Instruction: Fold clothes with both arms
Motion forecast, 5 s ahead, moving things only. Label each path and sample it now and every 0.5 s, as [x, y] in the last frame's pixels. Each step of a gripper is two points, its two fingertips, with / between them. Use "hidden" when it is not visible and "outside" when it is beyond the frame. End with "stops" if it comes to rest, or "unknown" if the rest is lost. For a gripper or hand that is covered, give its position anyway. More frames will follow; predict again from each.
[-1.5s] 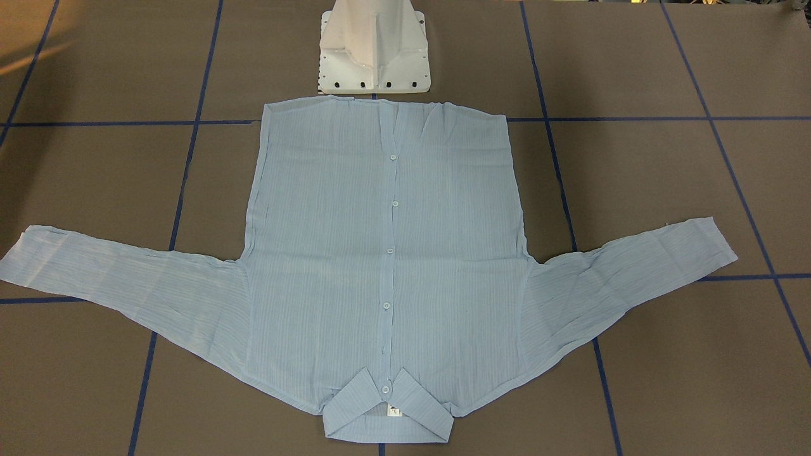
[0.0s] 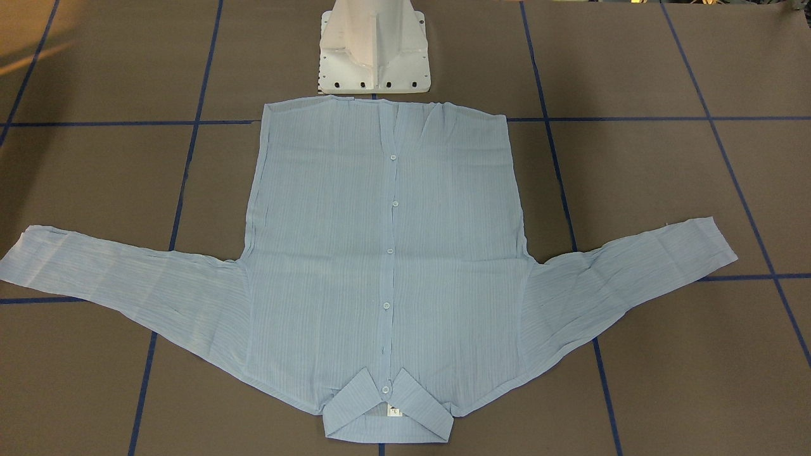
robot's right gripper: outside outside outside outside [10, 230]/outside [33, 237]/outside [38, 237]/[1, 243] [44, 237]/[11, 243] [41, 238]/[18, 242] [40, 239]/[23, 242] [33, 240]/[30, 241]

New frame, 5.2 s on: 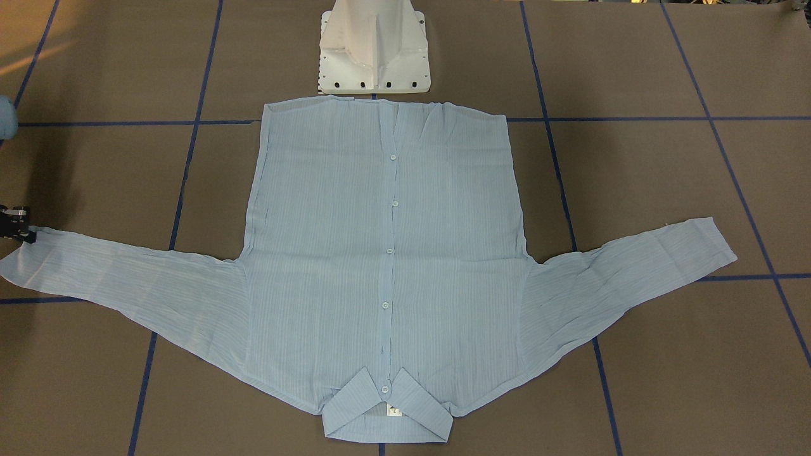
light blue button-up shirt: [379, 265] [381, 265] [384, 265] [394, 265] [402, 265] [406, 264] stops
robot's left gripper: outside outside outside outside outside outside outside outside outside outside [806, 186]/[768, 192]
robot's right gripper: [33, 241]/[31, 241] [36, 240]/[35, 241] [90, 254]/[88, 255] [237, 272]/[235, 273] [361, 272]/[360, 273] [426, 267]/[424, 268] [453, 269]/[452, 270] [463, 264]/[461, 266] [487, 246]/[454, 269] [465, 237]/[418, 257] [360, 235]/[307, 246]

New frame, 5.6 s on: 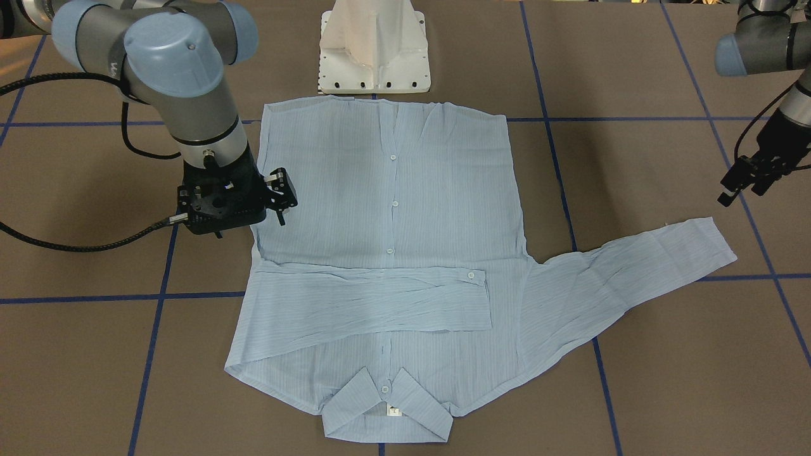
robot's left gripper: [747, 199]/[716, 210] [731, 209]/[703, 220] [721, 218]/[698, 227] [719, 221]/[699, 229] [720, 221]/[701, 229] [718, 222]/[705, 228] [712, 225]/[710, 226] [710, 225]/[710, 225] [697, 226]/[696, 226] [637, 247]/[637, 247] [480, 250]/[480, 250]
robot's right gripper: [274, 221]/[217, 233] [269, 219]/[212, 231] [270, 219]/[212, 231] [270, 218]/[213, 231] [270, 218]/[213, 230] [271, 218]/[214, 230] [270, 218]/[213, 230] [270, 217]/[213, 229] [255, 207]/[198, 219] [234, 193]/[176, 203] [203, 181]/[145, 189]

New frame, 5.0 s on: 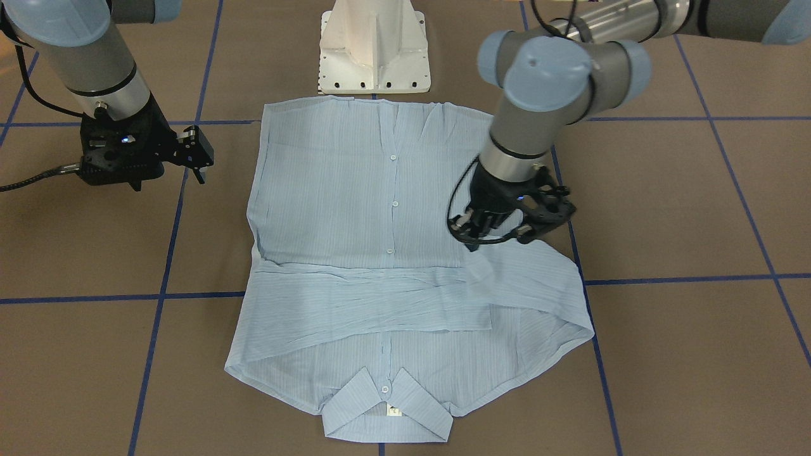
robot's left gripper: [475, 249]/[474, 249] [372, 229]/[371, 229] [362, 237]/[361, 238] [342, 229]/[342, 229] [335, 227]/[334, 227] [323, 210]/[309, 215] [357, 208]/[317, 217] [405, 178]/[364, 185] [452, 148]/[410, 152] [473, 147]/[431, 152] [485, 150]/[444, 157]
robot's right gripper: [202, 181]/[144, 188] [194, 182]/[135, 189] [193, 185]/[134, 191] [192, 190]/[133, 195] [191, 191]/[133, 196] [186, 190]/[127, 196] [178, 187]/[119, 192] [203, 168]/[148, 172] [251, 147]/[206, 150] [278, 130]/[237, 130] [287, 123]/[246, 124]

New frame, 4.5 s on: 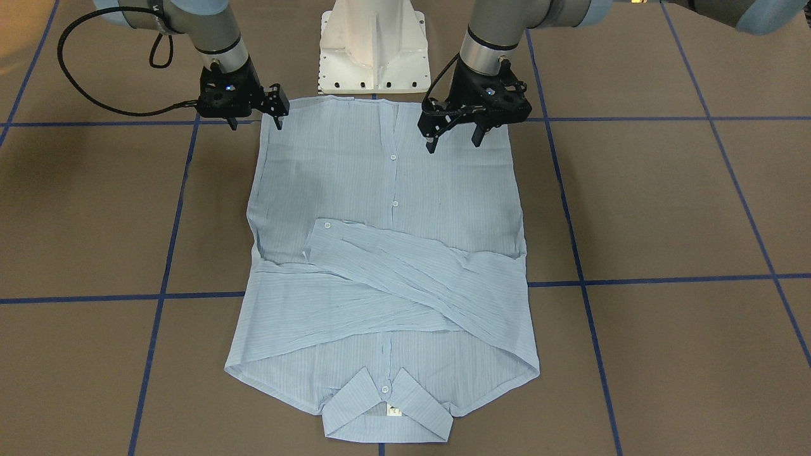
robot's left gripper: [472, 147]/[430, 152] [485, 150]/[444, 156] [486, 149]/[445, 155] [486, 148]/[444, 154] [484, 147]/[443, 153] [484, 147]/[443, 153] [483, 147]/[442, 153] [483, 147]/[442, 153] [485, 148]/[444, 154] [507, 145]/[468, 153] [515, 126]/[480, 135]
robot's right gripper: [278, 130]/[236, 131] [286, 123]/[246, 124] [288, 121]/[249, 122] [288, 118]/[249, 118] [283, 117]/[249, 117] [280, 114]/[252, 114] [277, 112]/[253, 112] [271, 112]/[261, 112] [269, 111]/[269, 111] [274, 108]/[274, 108] [279, 107]/[278, 107]

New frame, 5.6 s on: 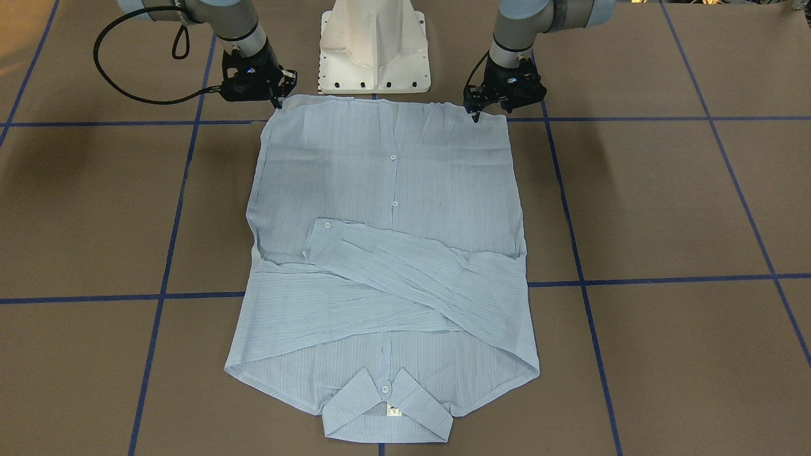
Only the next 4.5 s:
robot's left gripper: [506, 113]/[475, 122] [508, 114]/[478, 123] [509, 117]/[481, 125] [507, 120]/[484, 127] [503, 123]/[488, 127] [501, 123]/[489, 126] [494, 119]/[494, 119] [504, 124]/[503, 124] [511, 130]/[511, 130] [501, 112]/[501, 112]
robot's right gripper: [280, 108]/[279, 108] [279, 108]/[279, 108] [278, 109]/[278, 109] [278, 110]/[277, 110] [277, 111]/[276, 111] [276, 112]/[275, 112] [274, 115]/[274, 115] [266, 123]/[266, 123] [256, 128]/[256, 128] [248, 129]/[248, 129]

